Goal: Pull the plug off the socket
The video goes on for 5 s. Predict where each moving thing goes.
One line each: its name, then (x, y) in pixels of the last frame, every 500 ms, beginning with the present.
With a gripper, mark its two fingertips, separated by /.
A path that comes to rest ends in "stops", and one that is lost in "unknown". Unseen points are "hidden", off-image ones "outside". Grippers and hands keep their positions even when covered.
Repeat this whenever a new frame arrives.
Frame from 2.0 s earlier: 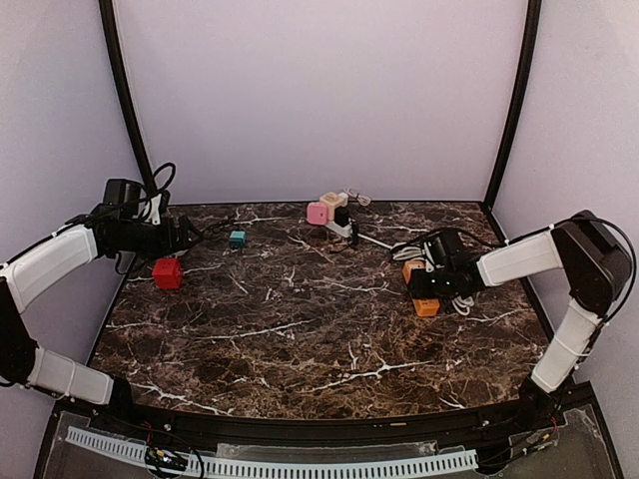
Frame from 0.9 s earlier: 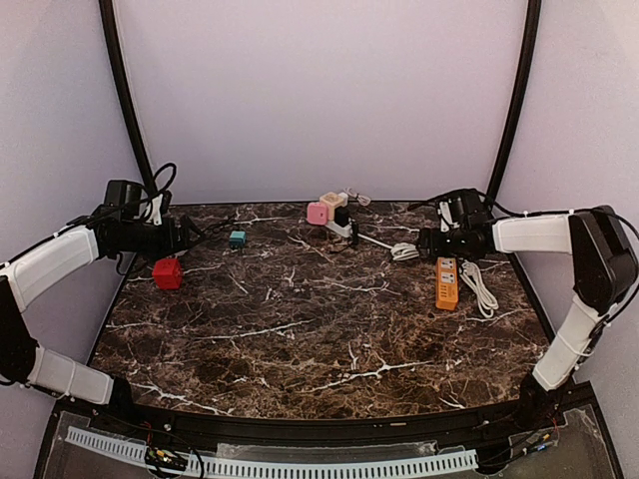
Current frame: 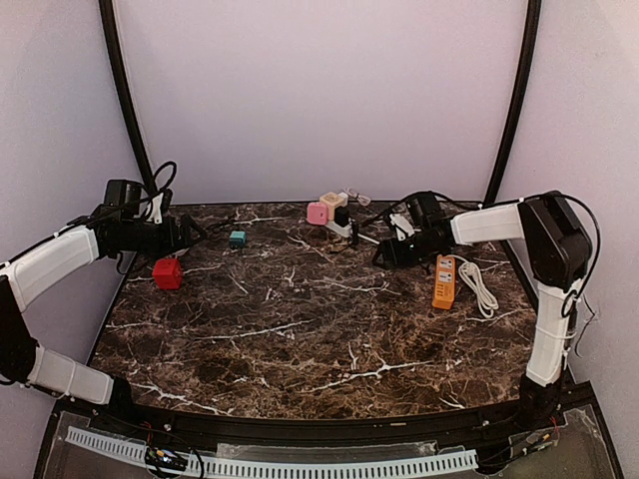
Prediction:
white power strip: (338, 226) (338, 226) (338, 226) (338, 226) (338, 226) (337, 226) (335, 226) (332, 232) (328, 247) (322, 268) (319, 279)
coiled white cord: (419, 249) (419, 249) (419, 249) (419, 249) (412, 249) (404, 247) (388, 250) (357, 275) (331, 310) (301, 347) (284, 366)
black plug adapter: (341, 217) (341, 217) (341, 217) (341, 217) (341, 217) (341, 217) (339, 217) (332, 224) (325, 240) (317, 260) (313, 270)
beige cube socket: (332, 205) (332, 205) (332, 205) (332, 205) (331, 205) (331, 205) (330, 205) (329, 210) (328, 225) (324, 243) (322, 253)
pink plug: (316, 213) (316, 213) (316, 213) (316, 213) (316, 213) (316, 213) (315, 212) (312, 213) (309, 225) (305, 241) (303, 249)
white charger with thin cable: (343, 199) (343, 199) (343, 199) (343, 199) (343, 199) (343, 199) (344, 199) (346, 209) (347, 227) (343, 248) (341, 258)
robot's right gripper: (375, 262)/(396, 259) (388, 243)/(413, 242) (420, 238)/(446, 242) (434, 243)/(457, 247) (439, 242)/(446, 243) (440, 228)/(441, 228) (409, 221)/(410, 221) (365, 258)/(366, 258) (341, 302)/(341, 302) (306, 350)/(306, 349) (259, 342)/(259, 342)

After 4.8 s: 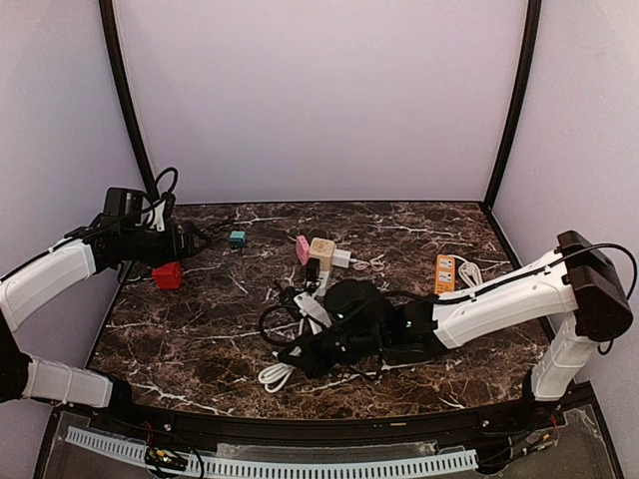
white power strip: (318, 278) (319, 279) (320, 279) (320, 279) (321, 279) (321, 279) (321, 280) (321, 280) (325, 285) (329, 290) (336, 301)
coiled white cord: (286, 366) (282, 365) (279, 363) (275, 362) (273, 360) (273, 360) (273, 360) (273, 360) (271, 365) (269, 369) (264, 378)
black plug adapter: (313, 270) (313, 270) (313, 270) (313, 270) (313, 270) (313, 270) (314, 271) (314, 271) (317, 276) (320, 281) (325, 292)
beige cube socket: (321, 252) (322, 253) (322, 253) (322, 253) (323, 253) (323, 253) (323, 254) (323, 254) (328, 259) (332, 263) (340, 275)
white charger with thin cable: (341, 258) (341, 258) (341, 258) (341, 258) (341, 258) (341, 258) (341, 258) (341, 258) (345, 264) (349, 270) (358, 284)
robot's left gripper: (183, 251)/(211, 242) (186, 253)/(214, 245) (213, 251)/(244, 250) (272, 259)/(303, 269) (293, 260)/(319, 269) (303, 267)/(319, 272) (307, 271)/(316, 275) (304, 270)/(319, 277) (310, 266)/(322, 271) (313, 270)/(322, 274) (326, 300)/(334, 305)
robot's right gripper: (280, 357)/(280, 357) (243, 328)/(257, 322) (310, 264)/(327, 261) (361, 265)/(378, 263) (364, 272)/(380, 271) (366, 268)/(383, 267) (371, 264)/(388, 263) (372, 264)/(389, 264) (376, 261)/(392, 261) (378, 264)/(395, 264) (379, 270)/(397, 269)

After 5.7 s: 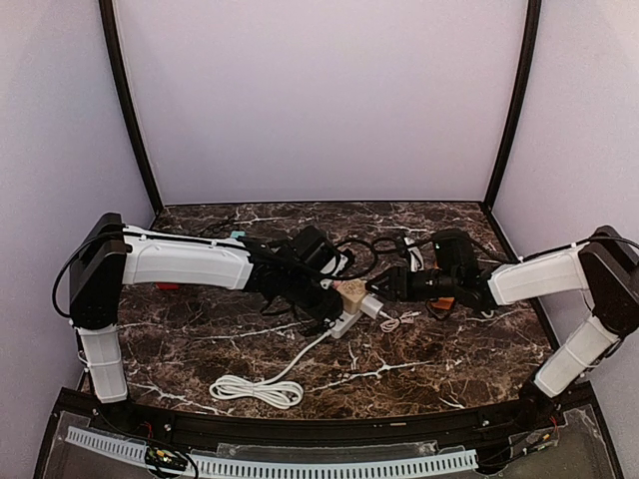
black plug adapter: (333, 308) (333, 308) (331, 308) (330, 306) (329, 298) (305, 289) (242, 247) (234, 242) (230, 243) (225, 244) (228, 253)
robot's left gripper: (329, 305)/(337, 310) (330, 304)/(337, 310) (326, 303)/(334, 309) (324, 303)/(332, 309) (335, 292)/(342, 298) (301, 283)/(309, 288) (237, 245)/(245, 246) (227, 241)/(234, 239) (222, 244)/(229, 242) (216, 243)/(224, 242) (222, 249)/(231, 251)
robot's right gripper: (367, 286)/(379, 288) (356, 288)/(368, 290) (353, 287)/(364, 289) stops

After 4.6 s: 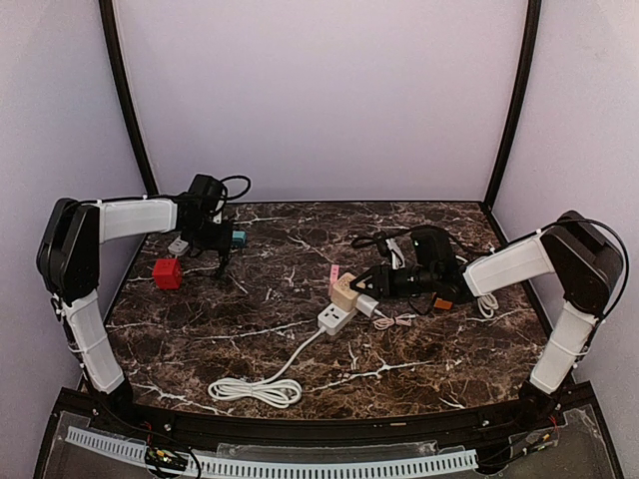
black plug adapter: (225, 244) (230, 254) (237, 260) (241, 263) (241, 263) hidden hidden hidden hidden hidden hidden
robot's left gripper: (217, 243)/(225, 243) (225, 251)/(233, 253) (226, 253)/(249, 257) (229, 241)/(261, 242) (274, 257)/(302, 261) (312, 281)/(340, 286) (319, 287)/(348, 289) stops
robot's right gripper: (352, 285)/(363, 286) (352, 285)/(363, 286) (352, 287)/(365, 288) (342, 281)/(361, 277) (365, 303)/(382, 294) (365, 306)/(381, 297) (360, 313)/(374, 304) (360, 309)/(373, 300) (360, 311)/(373, 303) (363, 312)/(371, 306) (368, 312)/(376, 306)

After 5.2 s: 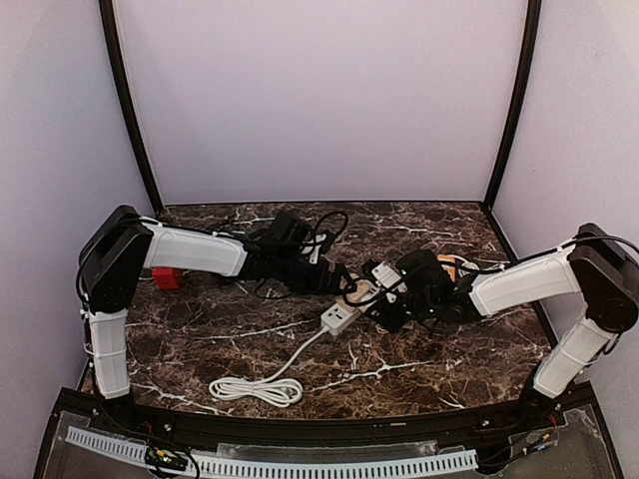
white power strip: (344, 314) (344, 314) (326, 301) (318, 297) (318, 296) (318, 296) (318, 296) (319, 296) (322, 295) stops
coiled white cord: (257, 390) (257, 390) (257, 384) (257, 380) stops
beige cube socket: (355, 293) (355, 293) (335, 280) (327, 274) (326, 273) (326, 273) (326, 273) (328, 273) (331, 272) stops
white charger with thin cable: (372, 307) (372, 307) (351, 294) (343, 288) (342, 287) (342, 287) (342, 287) (344, 287) (346, 287) stops
robot's left gripper: (322, 290)/(351, 290) (322, 290)/(352, 290) (299, 274)/(329, 276) (287, 282)/(316, 287) (293, 282)/(320, 291) (295, 278)/(320, 287) (303, 273)/(328, 278) (307, 274)/(331, 276) (309, 274)/(331, 276) stops
robot's right gripper: (369, 313)/(376, 306) (368, 313)/(376, 307) (349, 300)/(357, 294) (337, 294)/(345, 288) (337, 294)/(345, 289) (337, 294)/(345, 289) (337, 294)/(345, 288) (337, 294)/(345, 289) (341, 294)/(349, 289) (343, 296)/(351, 291) (346, 297)/(354, 292)

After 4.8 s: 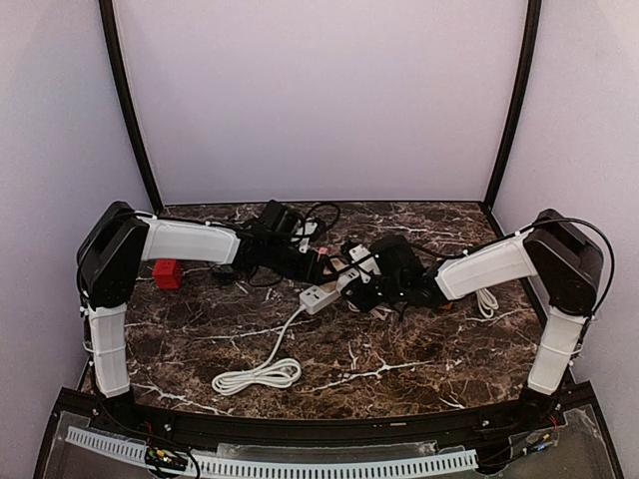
robot's left gripper: (313, 273)/(333, 276) (316, 273)/(335, 277) (317, 273)/(336, 277) (319, 274)/(338, 278) (312, 269)/(332, 273) (291, 274)/(317, 279) (296, 278)/(320, 286) (309, 276)/(329, 287) (311, 272)/(328, 283) stops

